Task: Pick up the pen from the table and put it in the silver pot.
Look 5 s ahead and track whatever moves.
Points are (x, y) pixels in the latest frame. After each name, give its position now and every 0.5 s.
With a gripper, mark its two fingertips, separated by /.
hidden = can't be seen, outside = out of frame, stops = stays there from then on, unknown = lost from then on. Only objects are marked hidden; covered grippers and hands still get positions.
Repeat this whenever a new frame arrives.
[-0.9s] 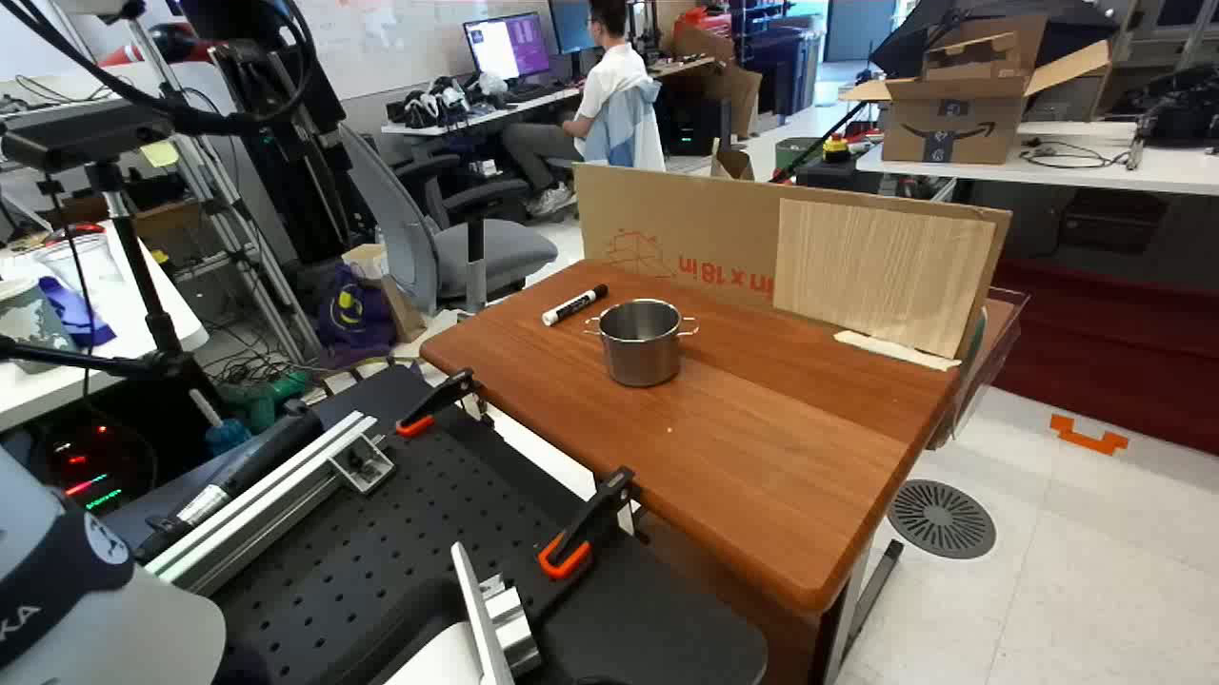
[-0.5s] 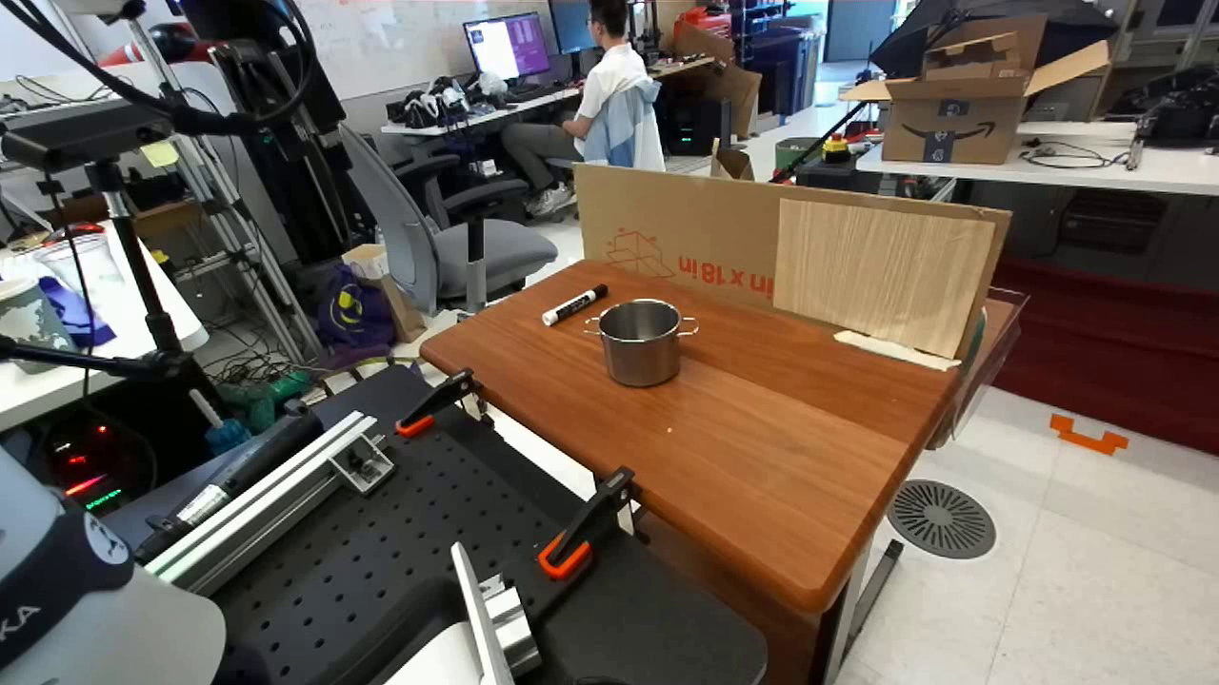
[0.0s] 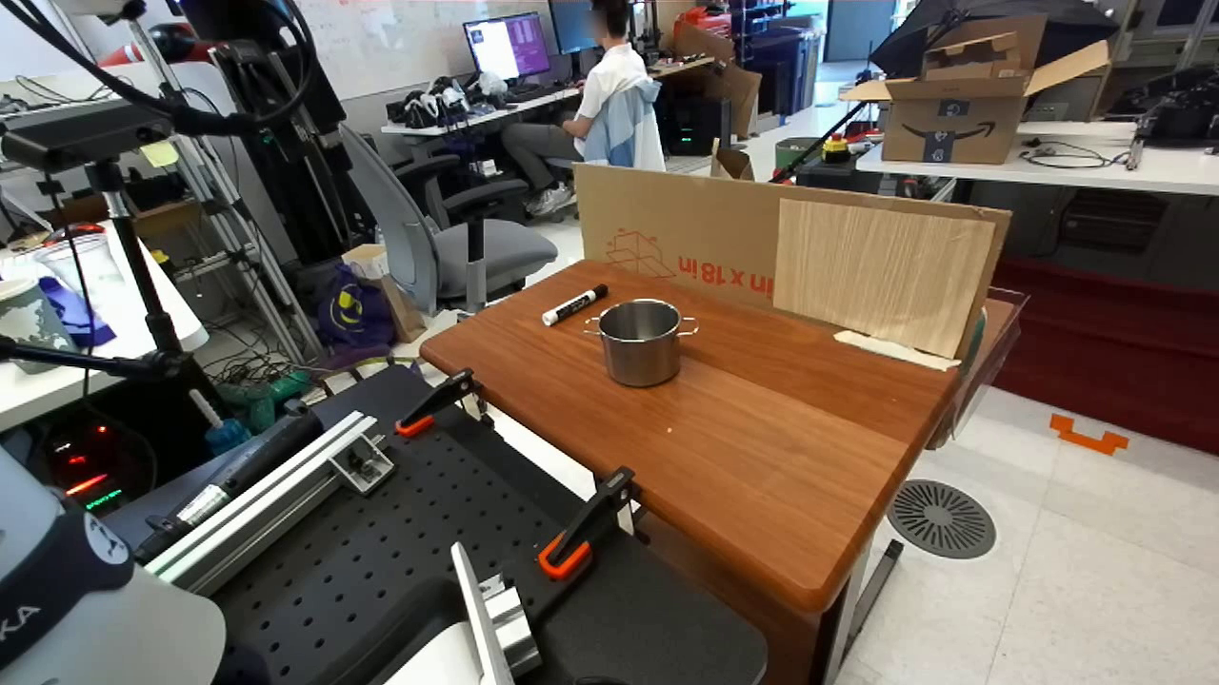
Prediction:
black and white marker pen: (575, 304) (575, 304) (575, 304) (575, 304) (575, 304) (575, 304) (575, 304) (575, 304) (568, 287) (570, 257) (575, 224)
gripper: (342, 170)/(301, 159) (389, 186)/(348, 175) (473, 218)/(431, 205) (527, 242)/(485, 227) (564, 273)/(522, 256) (586, 295)/(545, 277) (604, 302)/(566, 286) (602, 302)/(585, 294) (593, 284)/(586, 281) (588, 227)/(581, 227) (608, 169)/(601, 171)

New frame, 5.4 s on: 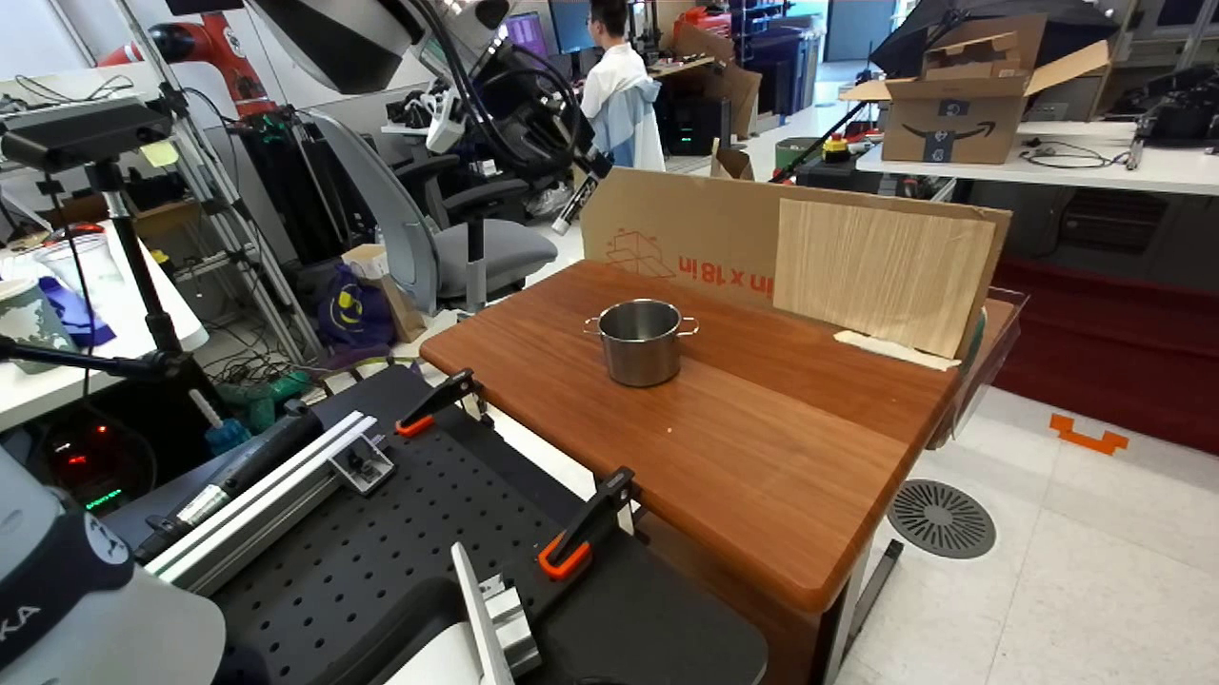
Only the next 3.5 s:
black and white marker pen: (579, 198) (591, 226) (610, 249) (638, 252) (653, 268) (654, 294) (648, 323) (642, 323)
gripper: (607, 169)/(601, 171) (609, 211)/(604, 211) (643, 217)/(638, 217) (672, 219)/(667, 219) (687, 236)/(681, 235) (683, 270)/(678, 268) (684, 280)/(671, 275) (683, 275)/(658, 265)

